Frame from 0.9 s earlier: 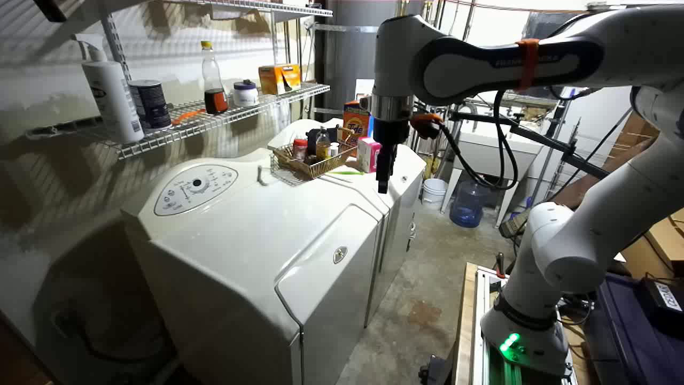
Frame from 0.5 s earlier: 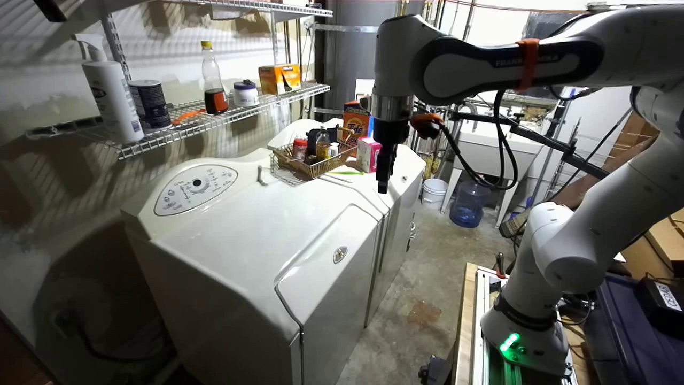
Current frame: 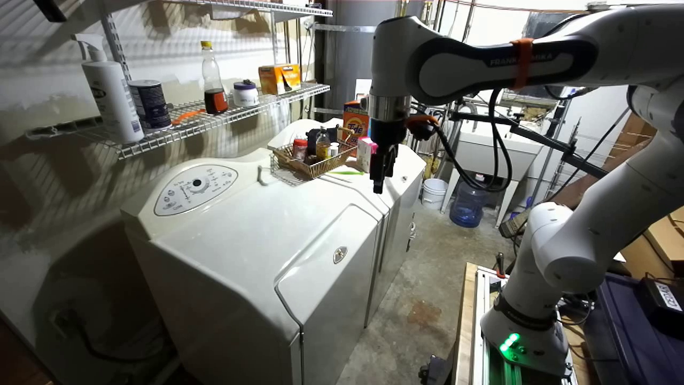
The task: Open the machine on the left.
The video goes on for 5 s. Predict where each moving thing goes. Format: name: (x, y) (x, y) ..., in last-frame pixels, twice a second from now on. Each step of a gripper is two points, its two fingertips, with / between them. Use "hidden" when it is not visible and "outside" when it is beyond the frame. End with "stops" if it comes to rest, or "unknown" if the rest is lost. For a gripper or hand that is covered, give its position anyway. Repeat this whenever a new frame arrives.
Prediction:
gripper: (389, 176)/(378, 191) (362, 184)/(340, 194) (352, 196)/(328, 199) (347, 205)/(324, 202) (347, 207)/(324, 203) (358, 212)/(335, 210) (362, 221)/(340, 219) (361, 223)/(339, 221) (363, 224)/(341, 221) (364, 227)/(343, 222) (395, 241)/(374, 237)

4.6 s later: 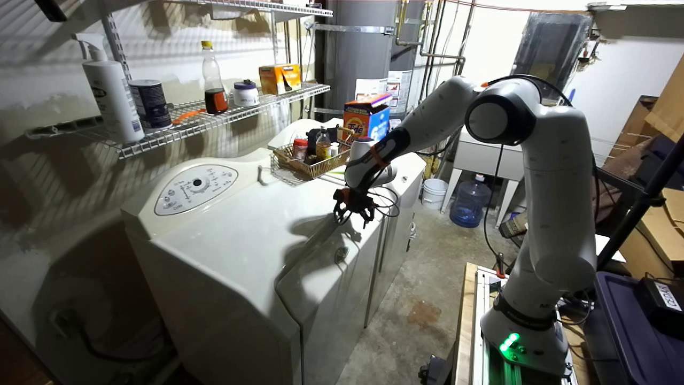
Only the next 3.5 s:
white washing machine door: (336, 292) (345, 295) (355, 298) (356, 298) (356, 298) (360, 302) (365, 306) (371, 310)
gripper: (364, 227)/(344, 222) (401, 244)/(380, 240) (403, 236)/(381, 231) (398, 216)/(375, 214) (383, 215)/(361, 215) (394, 231)/(374, 237) (405, 234)/(386, 242) (399, 229)/(379, 236)

